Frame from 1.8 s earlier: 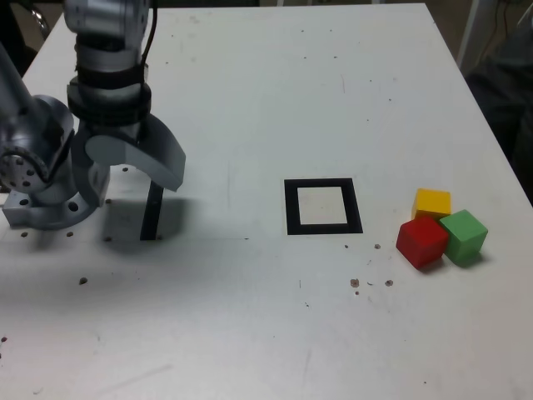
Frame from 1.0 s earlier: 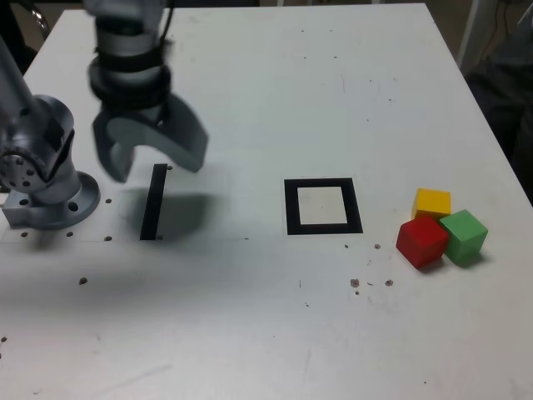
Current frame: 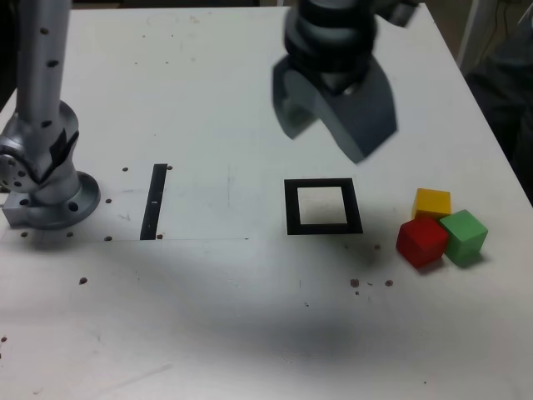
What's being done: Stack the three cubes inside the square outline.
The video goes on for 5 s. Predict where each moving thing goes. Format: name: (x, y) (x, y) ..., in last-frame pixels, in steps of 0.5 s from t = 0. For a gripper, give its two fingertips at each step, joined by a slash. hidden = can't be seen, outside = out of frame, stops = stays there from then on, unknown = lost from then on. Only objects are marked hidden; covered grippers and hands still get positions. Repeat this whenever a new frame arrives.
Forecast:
red cube: (422, 242) (422, 242) (422, 242) (422, 242) (422, 242) (422, 242) (415, 238) (387, 207) (342, 178) (322, 177) (320, 188)
gripper: (367, 176)/(306, 129) (416, 232)/(358, 176) (415, 260)/(364, 205) (405, 289)/(360, 234) (426, 286)/(381, 233) (419, 288)/(382, 244) (411, 275)/(387, 245) (391, 252)/(371, 230) (346, 211)/(319, 196) (334, 208)/(306, 199) (342, 230)/(302, 219)

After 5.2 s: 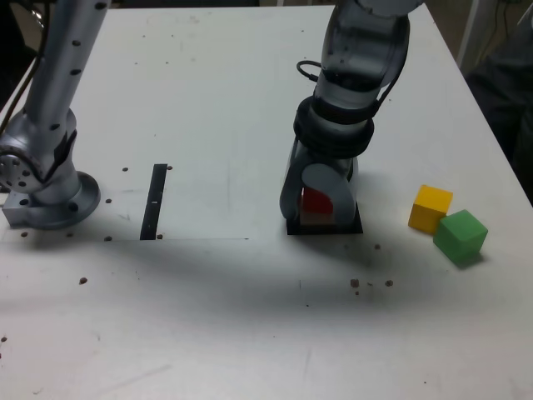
yellow cube: (431, 209) (431, 209) (431, 209) (431, 209) (431, 209) (424, 209) (418, 209) (415, 206) (408, 183) (363, 145) (323, 140)
green cube: (461, 237) (461, 237) (461, 237) (461, 237) (461, 237) (461, 237) (461, 238) (463, 241) (467, 246) stops
gripper: (362, 228)/(299, 210) (373, 211)/(300, 192) (390, 225)/(323, 187) (511, 169)/(429, 152) (490, 193)/(416, 171) (456, 215)/(398, 192) (436, 217)/(397, 201) (421, 214)/(407, 209) (416, 177)/(404, 173) (365, 147)/(350, 143) (323, 135)/(310, 130)

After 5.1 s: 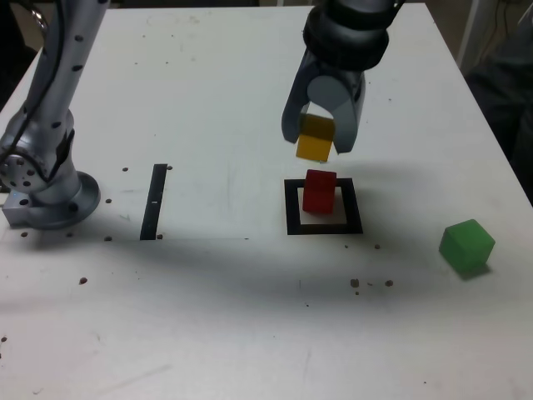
yellow cube: (316, 138) (311, 145) (315, 154) (318, 163) (318, 169) (318, 170) (318, 167) (322, 167) stops
gripper: (319, 140)/(305, 135) (314, 148)/(300, 144) (319, 163)/(305, 159) (329, 171)/(308, 165) (338, 179)/(306, 169) (362, 187)/(303, 168) (373, 174)/(301, 153) (381, 167)/(306, 147) (390, 109)/(308, 94) (522, 150)/(421, 136) (530, 235)/(441, 209)

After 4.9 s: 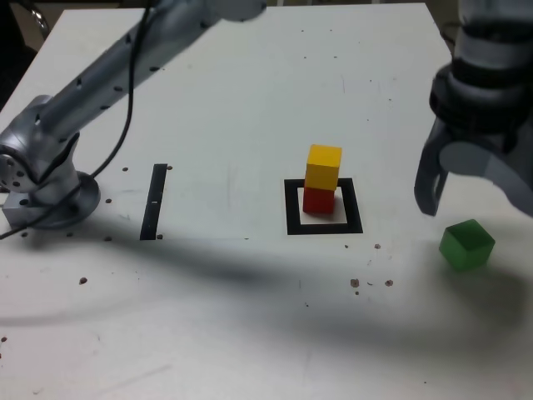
green cube: (467, 246) (466, 245) (460, 244) (454, 241) (446, 233) (407, 158) (338, 109) (331, 117) (323, 125) (315, 130) (323, 135)
gripper: outside/(442, 202) (511, 260)/(430, 232) (490, 272)/(428, 248) (458, 264)/(430, 253) (446, 248)/(433, 243) (407, 171)/(392, 167) (334, 126)/(320, 122) (317, 129)/(304, 124) (320, 136)/(308, 131) (312, 142)/(299, 137) (327, 150)/(308, 143)

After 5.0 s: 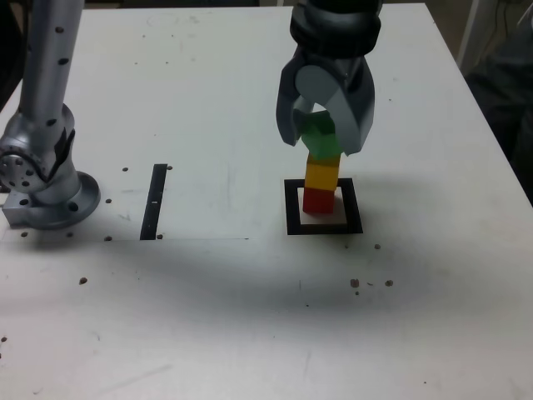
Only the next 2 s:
gripper: (326, 149)/(307, 142) (364, 166)/(307, 144) (372, 165)/(297, 137) (317, 111)/(236, 89) (200, 143)/(122, 120)

